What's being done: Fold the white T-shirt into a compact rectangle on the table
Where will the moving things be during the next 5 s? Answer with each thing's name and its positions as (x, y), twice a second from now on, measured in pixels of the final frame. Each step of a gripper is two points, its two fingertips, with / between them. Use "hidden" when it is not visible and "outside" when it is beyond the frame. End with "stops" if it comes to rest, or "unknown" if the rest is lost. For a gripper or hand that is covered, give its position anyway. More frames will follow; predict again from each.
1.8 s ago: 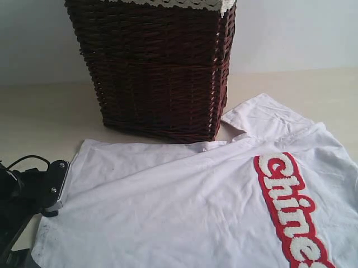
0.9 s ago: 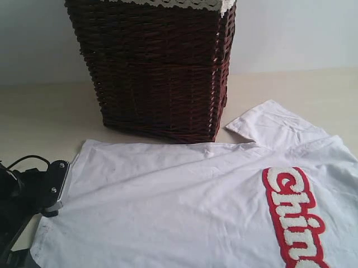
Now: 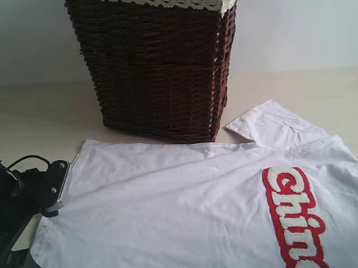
robot's left gripper: (54, 220)/outside (54, 220)/outside (54, 220)/outside (54, 220)/outside (54, 220)/outside (54, 220)/outside (57, 219)/outside (57, 219)/outside (57, 219)/outside (56, 221)/(53, 258) (52, 224)/(48, 258)

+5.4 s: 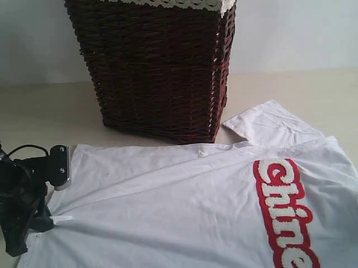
white T-shirt with red lettering: (206, 203) (197, 205) (210, 170) (205, 172) (222, 197) (243, 237) (216, 232) (197, 203) (199, 189) (203, 183) (208, 186)
robot's left gripper: (47, 235)/(47, 238) (27, 204)/(27, 206) outside outside outside outside outside (19, 161)/(20, 163) (37, 120)/(38, 121) (30, 99)/(41, 110) (11, 72)/(44, 96)

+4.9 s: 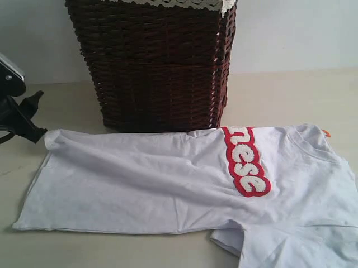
robot's left gripper: (14, 74)/(43, 96) outside/(4, 14) outside outside outside outside outside outside outside stops
robot's right gripper: outside outside outside outside outside outside outside outside outside (330, 162)/(330, 162) (291, 174)/(291, 174)

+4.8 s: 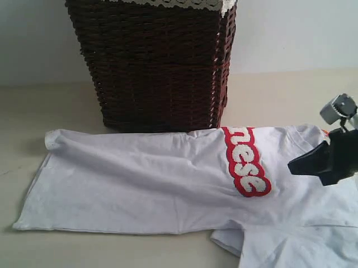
white T-shirt with red lettering: (208, 186) (212, 184) (213, 184) (212, 188) (209, 206) (209, 206) (207, 204) (206, 204) (205, 205) (202, 206) (198, 209)
dark brown wicker basket: (158, 68) (158, 68) (158, 68) (158, 68) (158, 68) (158, 68) (158, 68) (163, 67) (183, 61) stops
robot's right gripper: (290, 168)/(290, 168) (288, 158)/(288, 157) (193, 157)/(193, 157) (158, 189)/(158, 189) (158, 240)/(158, 240) (115, 202)/(115, 202) (127, 202)/(127, 202) (150, 126)/(150, 126) (274, 105)/(274, 105) (304, 190)/(304, 190) (316, 240)/(316, 240)

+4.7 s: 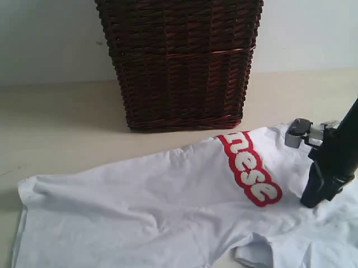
white T-shirt with red lettering: (201, 207) (196, 210) (193, 213) (193, 213) (196, 201) stops
robot's right gripper: (306, 207)/(306, 207) (315, 226)/(315, 226) (293, 216)/(284, 193) (224, 206)/(224, 206) (210, 171)/(210, 171) (215, 184)/(214, 163) outside outside outside outside outside

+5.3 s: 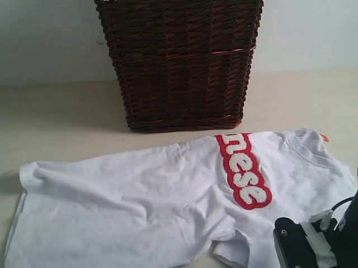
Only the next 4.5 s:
robot's right gripper: outside outside outside outside outside outside outside outside outside/(334, 258) outside/(353, 253)

